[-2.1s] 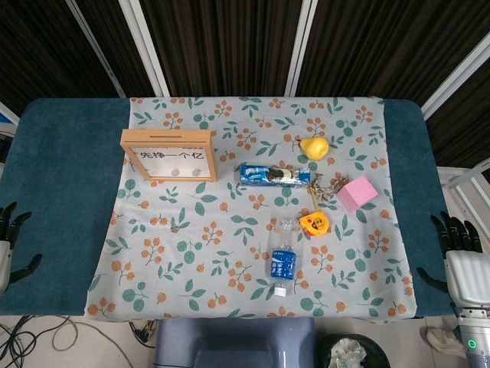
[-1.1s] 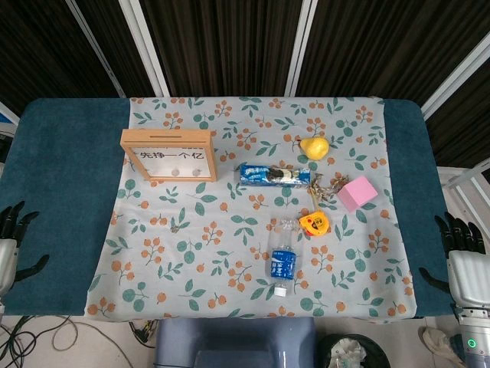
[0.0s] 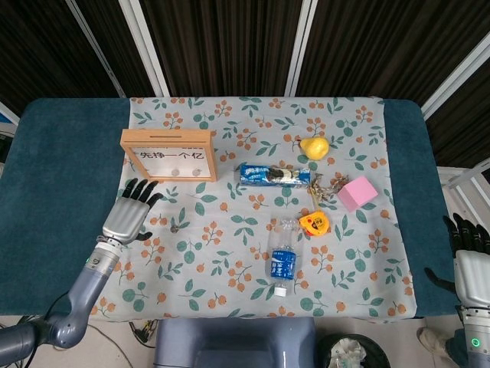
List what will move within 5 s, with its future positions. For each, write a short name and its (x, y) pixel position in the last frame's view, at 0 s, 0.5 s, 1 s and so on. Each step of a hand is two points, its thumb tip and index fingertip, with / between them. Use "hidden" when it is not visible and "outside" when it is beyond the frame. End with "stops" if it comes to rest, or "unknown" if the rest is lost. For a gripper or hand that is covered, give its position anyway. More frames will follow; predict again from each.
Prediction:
small silver coin: (175, 228) (175, 228) (175, 228) (175, 228) (175, 228) (175, 228) (175, 226) (176, 225) (176, 225) (176, 225) (186, 223)
left robot hand: (151, 234)/(162, 195) (164, 233)/(177, 197) (170, 233)/(184, 199) (174, 232)/(187, 199) (174, 232)/(186, 200) (176, 231)/(185, 204) (177, 229)/(181, 210) (177, 228)/(179, 218) (178, 227)/(178, 223) (177, 227)/(177, 223) (187, 225)/(187, 222)

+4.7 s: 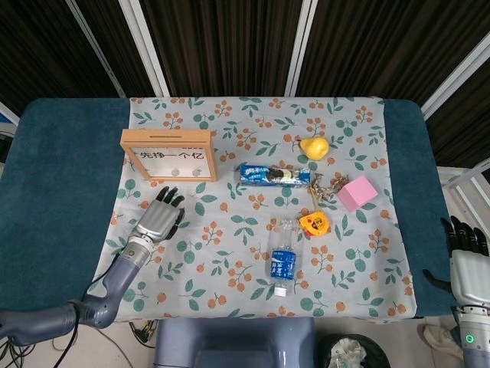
small silver coin: (176, 224) (194, 223) (209, 212) (208, 173) (183, 133) (172, 118) (167, 123) (165, 130) (166, 133) stops
left robot hand: (177, 226)/(177, 222) (195, 225)/(195, 221) (210, 214)/(210, 210) (208, 174)/(209, 170) (183, 134)/(184, 130) (172, 120)/(172, 116) (167, 125)/(168, 121) (165, 132)/(166, 128) (165, 135)/(166, 131) stops
right robot hand: (423, 270)/(441, 219) (425, 269)/(444, 218) (427, 269)/(446, 218) (429, 268)/(449, 218) (434, 267)/(454, 217) (439, 266)/(460, 217) (442, 266)/(465, 217) (445, 265)/(468, 216) (447, 264)/(471, 215) (450, 264)/(475, 215) (451, 264)/(477, 216)

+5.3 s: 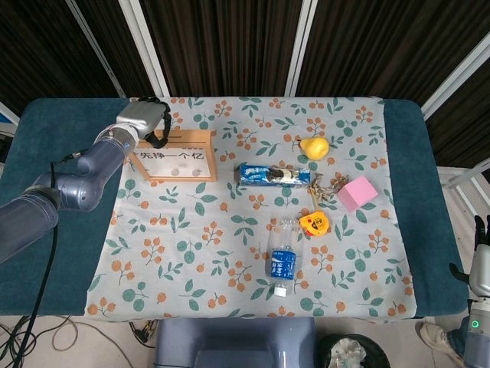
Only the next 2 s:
left robot hand: (165, 139)/(166, 133) (170, 133)/(178, 116) (125, 155)/(130, 130) (83, 217)/(85, 187) (84, 244)/(85, 214)
right robot hand: (451, 264)/(476, 216) (451, 264)/(477, 216) (438, 262)/(461, 214) (421, 261)/(437, 210) (414, 261)/(429, 209)

